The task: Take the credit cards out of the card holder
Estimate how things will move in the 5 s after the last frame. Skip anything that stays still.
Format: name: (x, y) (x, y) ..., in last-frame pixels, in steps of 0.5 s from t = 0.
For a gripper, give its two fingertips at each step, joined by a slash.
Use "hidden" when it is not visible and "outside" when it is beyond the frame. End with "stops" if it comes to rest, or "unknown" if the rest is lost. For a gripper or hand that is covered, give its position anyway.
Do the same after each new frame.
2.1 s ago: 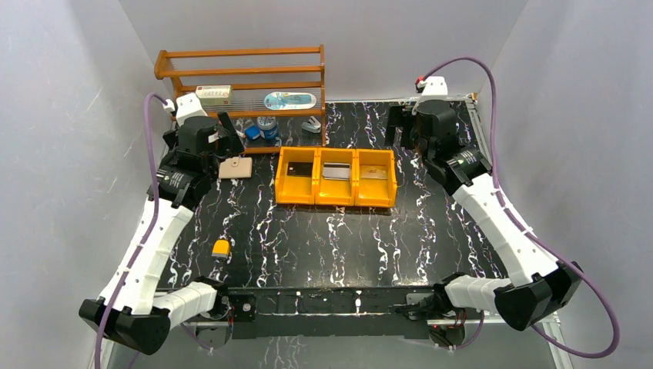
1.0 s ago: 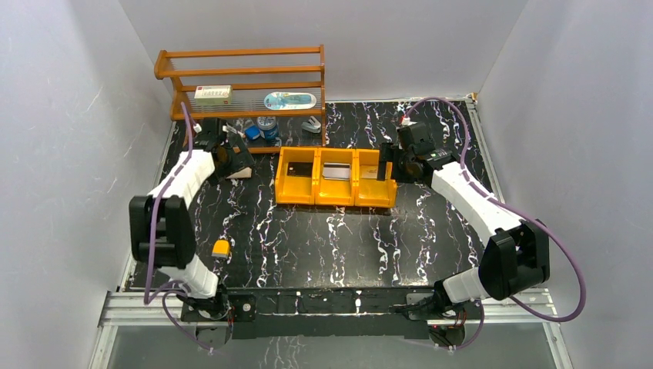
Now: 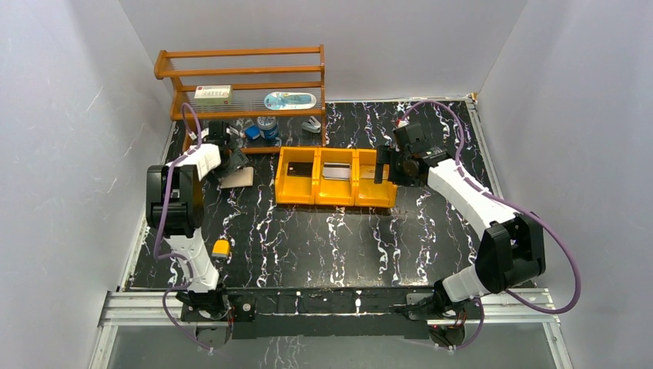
tan card holder: (237, 177) (252, 207) (270, 235) (290, 254) (290, 253) (290, 253) (294, 252) (305, 248) (313, 247) (318, 246) (319, 246)
robot's left gripper: (220, 183)/(240, 168) (241, 209)/(263, 199) (255, 232)/(276, 226) (261, 226)/(290, 220) (227, 246)/(253, 227) (211, 253)/(236, 229) (207, 254)/(230, 228) (210, 249)/(234, 225) (247, 237)/(275, 225) (294, 250)/(313, 242) (293, 248)/(311, 244)
robot's right gripper: (376, 181)/(404, 184) (375, 186)/(401, 191) (371, 194)/(396, 202) (360, 200)/(381, 205) (306, 232)/(322, 223) (290, 242)/(302, 234) (283, 249)/(293, 241) (296, 240)/(297, 239) (313, 238)/(314, 238) (320, 235)/(320, 235) (328, 229)/(332, 229)

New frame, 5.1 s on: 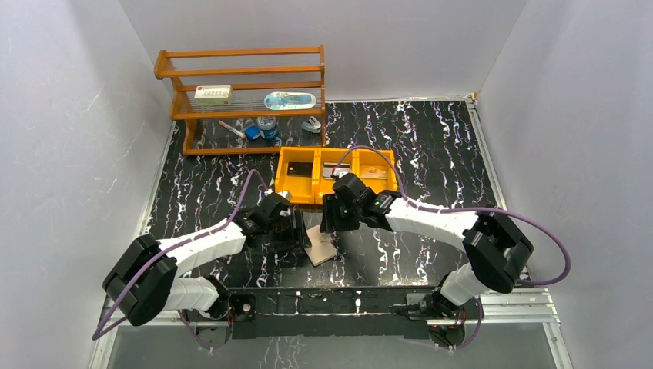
robot's left gripper: (293, 247)/(310, 244) (291, 247)/(308, 244) (291, 248)/(308, 244) (291, 247)/(308, 244) (291, 247)/(308, 244) (290, 247)/(307, 244) (290, 247)/(307, 244) (290, 247)/(307, 244) (278, 238)/(304, 231) (258, 230)/(284, 219) (257, 235)/(284, 225)
robot's right gripper: (320, 230)/(334, 229) (316, 239)/(329, 236) (327, 229)/(335, 228) (323, 233)/(335, 231) (317, 240)/(331, 237) (332, 234)/(340, 232) (335, 230)/(339, 229) (337, 232)/(341, 230) (343, 232)/(343, 232) (316, 232)/(316, 232) (328, 229)/(328, 229)

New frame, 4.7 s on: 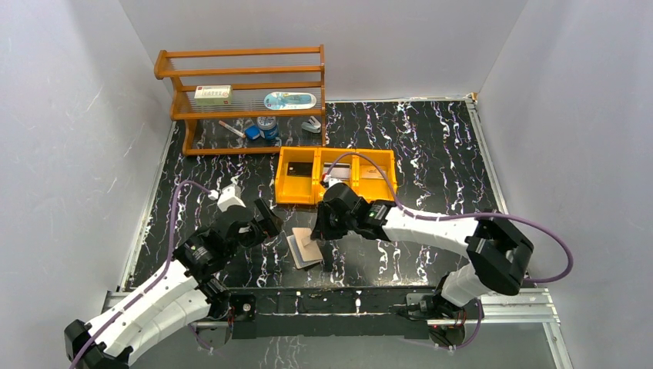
tan card holder: (305, 248) (310, 245) (322, 245) stops
robot's left gripper: (256, 231)/(282, 220) (263, 235)/(289, 227) (297, 238)/(317, 236) (307, 242)/(322, 241) stops
robot's right gripper: (313, 236)/(313, 236) (341, 233)/(341, 233) (354, 249)/(354, 249) (355, 248)/(355, 248) (355, 248)/(355, 248) (354, 248)/(354, 248) (348, 232)/(356, 234) (333, 231)/(339, 232) (335, 245)/(340, 246) (327, 238)/(332, 239) (328, 242)/(329, 243)

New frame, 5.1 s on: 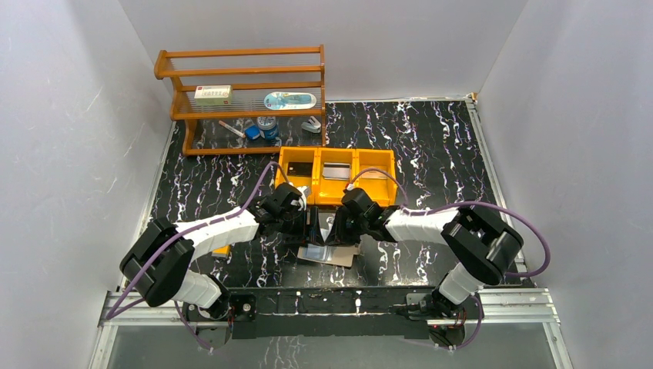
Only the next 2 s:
robot's left gripper: (308, 245)/(323, 244) (306, 245)/(323, 244) (307, 238)/(324, 237) (316, 249)/(331, 249) (328, 250)/(341, 250)
robot's right gripper: (326, 242)/(329, 243) (329, 244)/(329, 244) (329, 244)/(329, 244) (329, 243)/(329, 243) (335, 234)/(342, 237)

